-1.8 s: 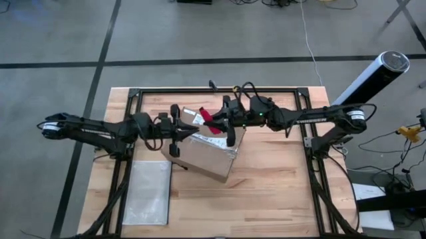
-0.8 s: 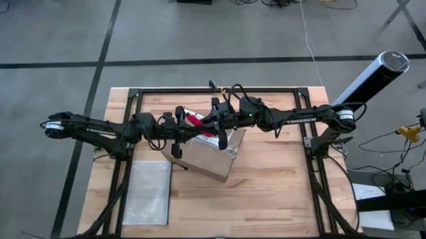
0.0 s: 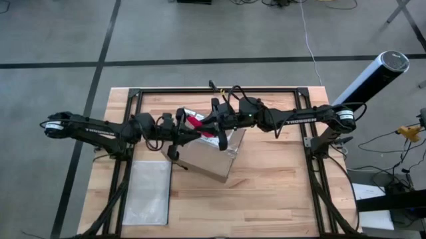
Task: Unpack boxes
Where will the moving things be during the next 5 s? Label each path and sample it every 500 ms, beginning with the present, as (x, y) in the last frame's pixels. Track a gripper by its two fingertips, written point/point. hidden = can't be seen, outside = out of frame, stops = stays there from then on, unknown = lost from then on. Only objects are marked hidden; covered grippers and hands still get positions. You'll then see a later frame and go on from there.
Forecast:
robot's left gripper: (201, 136)/(201, 137) (201, 137)/(201, 138) (203, 136)/(203, 139) (203, 130)/(203, 142) (207, 127)/(207, 139) (213, 128)/(213, 137) (209, 132)/(209, 134) (202, 132)/(202, 133) (200, 130)/(200, 132) (194, 124)/(194, 125) (192, 132)/(192, 133)
robot's right gripper: (194, 125)/(194, 124) (194, 125)/(194, 124) (194, 125)/(194, 124) (194, 126)/(194, 125) (194, 125)/(194, 124) (194, 125)/(193, 124) (195, 125)/(195, 124) (201, 127)/(201, 126) (204, 130)/(204, 128) (212, 128)/(211, 121) (216, 124)/(215, 115)

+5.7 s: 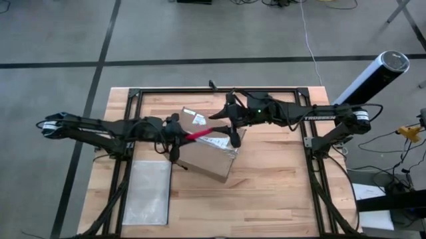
red box cutter: (198, 134) (203, 134) (203, 133) (203, 133) (203, 131) (204, 122) (203, 116) (198, 119) (198, 120) stops
robot's left gripper: (195, 138)/(195, 139) (199, 139)/(199, 140) (199, 139)/(199, 140) (199, 139)/(199, 140) (197, 135)/(197, 138) (187, 130)/(186, 136) (186, 130)/(185, 137) (193, 127)/(193, 134) (195, 125)/(194, 132) (195, 124)/(195, 131) (194, 119)/(194, 126)
robot's right gripper: (210, 128)/(209, 119) (208, 132)/(207, 124) (210, 133)/(209, 127) (210, 132)/(210, 131) (210, 129)/(210, 129) (213, 120)/(213, 119) (211, 117)/(211, 116) (207, 119)/(207, 119) (207, 122)/(207, 121) stops

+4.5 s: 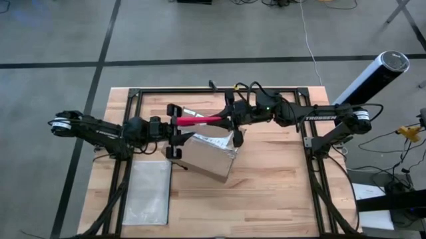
red box cutter: (198, 120) (198, 123) (197, 122) (198, 122) (199, 123) (196, 125) (194, 129) (196, 133) (199, 134) stops
robot's left gripper: (195, 124)/(195, 131) (194, 119)/(194, 126) (189, 117)/(190, 124) (191, 119)/(191, 123) (193, 121)/(193, 123) (192, 124)/(192, 126) (191, 128)/(191, 130) (197, 132)/(197, 134) (204, 134)/(204, 136) stops
robot's right gripper: (207, 123)/(207, 122) (207, 124)/(207, 123) (207, 124)/(207, 123) (207, 124)/(207, 123) (210, 127)/(209, 122) (215, 128)/(214, 121) (214, 132)/(213, 126) (206, 136)/(206, 130) (205, 137)/(204, 132) (206, 138)/(206, 134) (206, 136)/(206, 136)

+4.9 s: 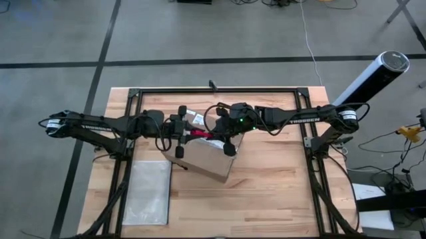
red box cutter: (201, 134) (200, 131) (200, 131) (200, 131) (199, 131) (198, 131) (198, 132) (198, 132) (196, 136) (194, 139) (202, 140)
robot's left gripper: (204, 133)/(204, 135) (205, 131)/(205, 137) (211, 131)/(211, 136) (203, 130)/(203, 134) (199, 130)/(199, 134) (205, 130)/(205, 134) (211, 132)/(211, 136) (211, 133)/(211, 135) (204, 137)/(204, 139) (206, 142)/(205, 144) (209, 144)/(208, 146)
robot's right gripper: (206, 137)/(206, 135) (205, 135)/(205, 134) (204, 135)/(204, 134) (203, 134)/(203, 133) (202, 134)/(202, 133) (202, 134)/(202, 133) (203, 135)/(202, 134) (204, 136)/(204, 132) (220, 139)/(220, 135) (229, 153)/(229, 152) (236, 151)/(236, 151)

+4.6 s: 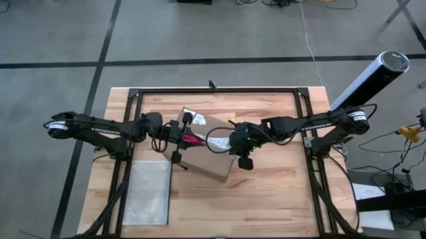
red box cutter: (194, 140) (204, 140) (214, 140) (221, 139) (221, 139) (221, 139) (221, 138) (222, 138) (223, 137) (220, 137) (217, 135)
robot's left gripper: (206, 142)/(206, 144) (210, 144)/(209, 146) (222, 144)/(222, 146) (231, 145)/(231, 147) (232, 145)/(231, 146) (231, 144)/(231, 145) (233, 144)/(232, 145) (234, 142)/(233, 143) (232, 142)/(231, 143) (228, 140)/(227, 141) (225, 139)/(224, 140)
robot's right gripper: (230, 153)/(230, 152) (238, 150)/(238, 150) (237, 144)/(237, 144) (234, 145)/(234, 145) stops

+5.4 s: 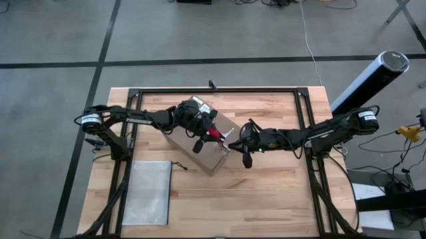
red box cutter: (215, 134) (216, 135) (216, 134) (215, 133) (213, 132) (209, 130) stops
cardboard box: (202, 135) (198, 136) (196, 136) (197, 137) (197, 138) (196, 138) (195, 138) (194, 137) (195, 137) (199, 138) (203, 138)
robot's left gripper: (224, 139)/(224, 140) (225, 139)/(224, 140) (225, 139)/(225, 141) (225, 139)/(224, 140) (222, 136)/(221, 138) (216, 134)/(216, 135) (216, 134)/(215, 135) (217, 133)/(216, 134) (217, 132)/(217, 134) (221, 132)/(220, 134) (223, 133)/(223, 134)
robot's right gripper: (228, 146)/(228, 146) (222, 152)/(222, 152) (220, 153)/(220, 153) (224, 153)/(224, 153) (225, 153)/(225, 153) (225, 152)/(225, 152) (225, 151)/(225, 151) (218, 152)/(218, 152) (210, 150)/(210, 150) (213, 149)/(213, 149) (219, 150)/(219, 150)

